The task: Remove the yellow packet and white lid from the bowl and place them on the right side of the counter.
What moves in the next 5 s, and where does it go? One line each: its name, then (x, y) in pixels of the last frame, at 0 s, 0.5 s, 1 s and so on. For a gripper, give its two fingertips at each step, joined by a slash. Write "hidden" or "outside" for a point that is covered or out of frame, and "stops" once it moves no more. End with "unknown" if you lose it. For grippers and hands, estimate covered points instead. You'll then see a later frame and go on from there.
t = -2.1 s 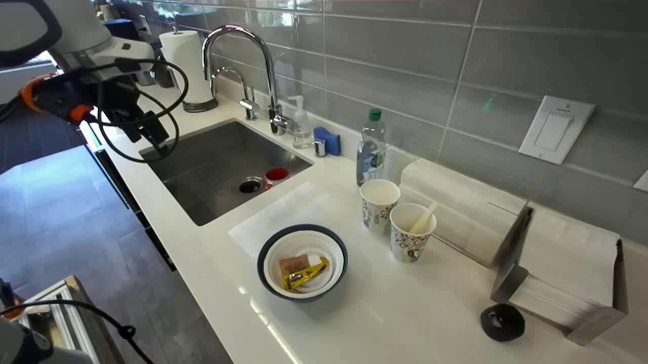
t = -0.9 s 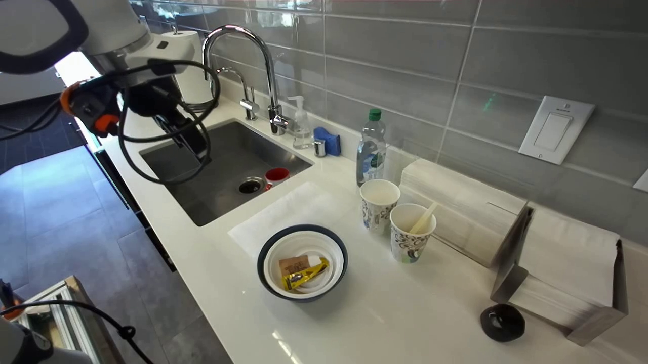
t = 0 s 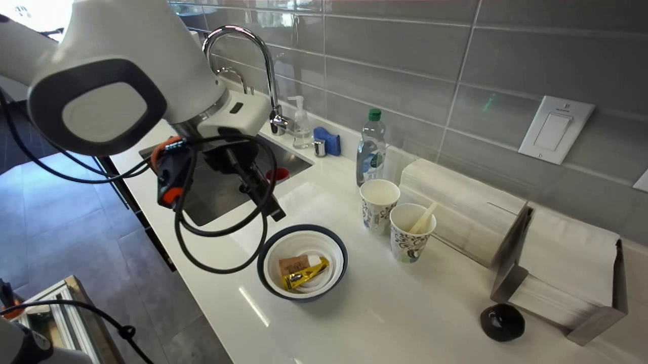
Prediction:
gripper: (281, 216)/(267, 190) (282, 220)/(272, 192) (296, 242)/(301, 208) (304, 255)/(317, 224) (319, 256)/(325, 243) (321, 257)/(327, 244) (316, 262)/(323, 249) (320, 260)/(324, 253) (321, 259)/(325, 250) (312, 265)/(317, 256) (314, 268)/(318, 262)

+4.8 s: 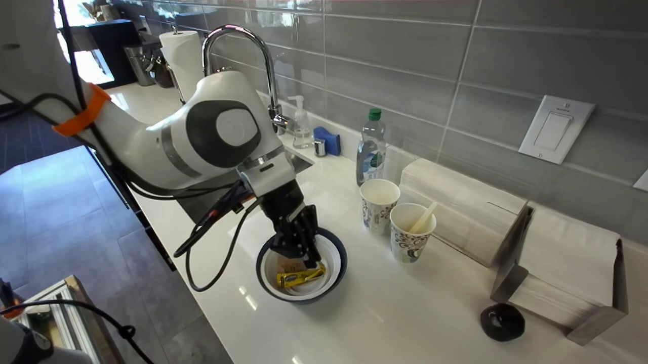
yellow packet: (300, 277) (300, 277) (300, 277) (301, 276) (302, 276) (304, 278) (307, 270) (318, 234) (355, 239) (398, 272) (434, 321)
gripper: (313, 266)/(317, 260) (314, 270)/(319, 263) (316, 270)/(321, 262) (317, 266)/(322, 257) (317, 268)/(321, 261) (321, 262)/(322, 262) (318, 248)/(318, 248) (317, 210)/(317, 209) (355, 194)/(355, 194) (403, 239)/(403, 239) (433, 288)/(433, 288)

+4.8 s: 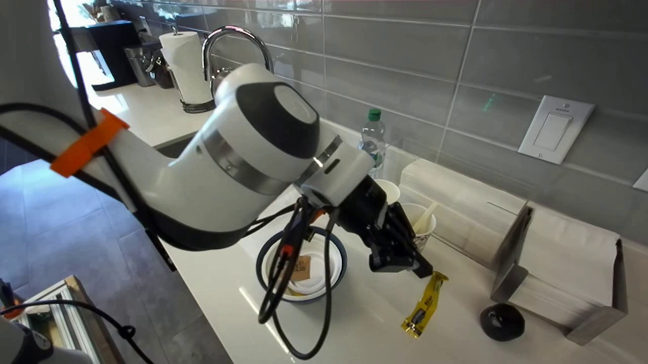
yellow packet: (424, 305) (450, 345) stops
gripper: (426, 271)/(426, 270) (431, 308)/(431, 297) (383, 301)/(391, 271) (339, 265)/(352, 231) (313, 260)/(322, 226) (293, 264)/(300, 232) (290, 262)/(293, 249) (288, 268)/(291, 246) (289, 272)/(291, 253) (292, 272)/(293, 262) (295, 262)/(295, 260)

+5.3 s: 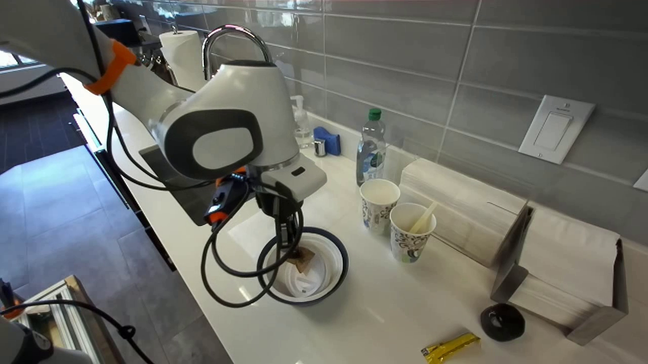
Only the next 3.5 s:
white plastic lid: (305, 272) (310, 264) (342, 266) (361, 281) (379, 299) (393, 313) stops
brown sugar packet: (299, 258) (304, 245) (332, 245) (356, 264) (378, 285) (396, 301) stops
gripper: (295, 257)/(295, 255) (300, 242)/(300, 240) (325, 243)/(325, 241) (369, 266)/(369, 264) (384, 307)/(384, 295) (388, 301)/(387, 268) (343, 281)/(346, 243) (320, 264)/(319, 224)

